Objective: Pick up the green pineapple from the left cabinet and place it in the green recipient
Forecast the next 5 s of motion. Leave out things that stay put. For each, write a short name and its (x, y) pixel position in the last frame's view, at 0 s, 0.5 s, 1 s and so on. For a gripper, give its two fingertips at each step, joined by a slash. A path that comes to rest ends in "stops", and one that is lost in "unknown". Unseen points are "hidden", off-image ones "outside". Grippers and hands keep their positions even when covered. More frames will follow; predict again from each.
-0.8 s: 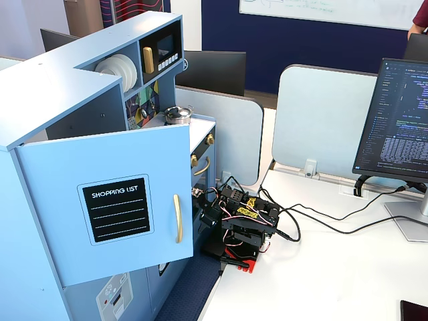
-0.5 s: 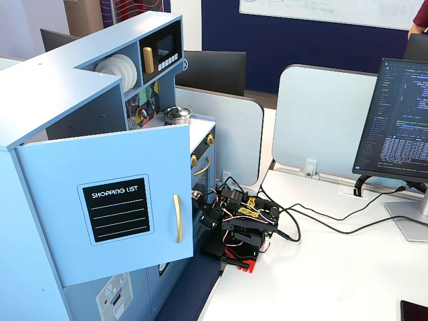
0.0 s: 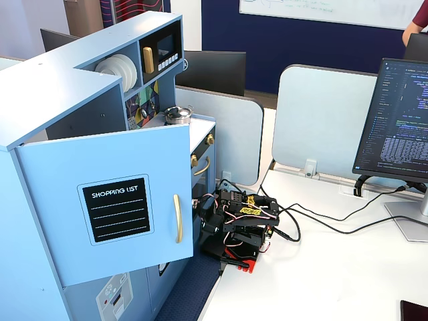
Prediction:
black robot gripper: (171, 226)/(169, 231) (166, 227)/(165, 233) (156, 222)/(157, 231) (141, 212)/(144, 227) (128, 207)/(131, 224) (117, 205)/(120, 223) (108, 204)/(110, 221) (104, 206)/(105, 219) (107, 204)/(108, 215) (126, 189)/(126, 200) (150, 170)/(148, 180)

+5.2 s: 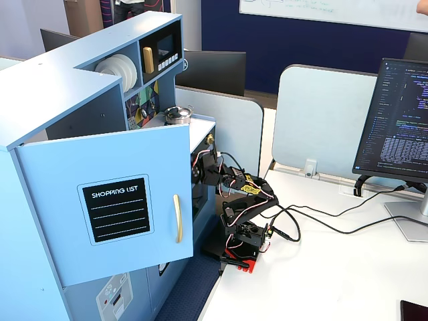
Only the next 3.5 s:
black robot gripper: (159, 162)/(156, 173) (155, 139)/(151, 149) (145, 125)/(139, 134) (137, 122)/(132, 132) (130, 121)/(128, 133) (153, 136)/(150, 146) (163, 173)/(159, 180) (165, 202)/(163, 208)

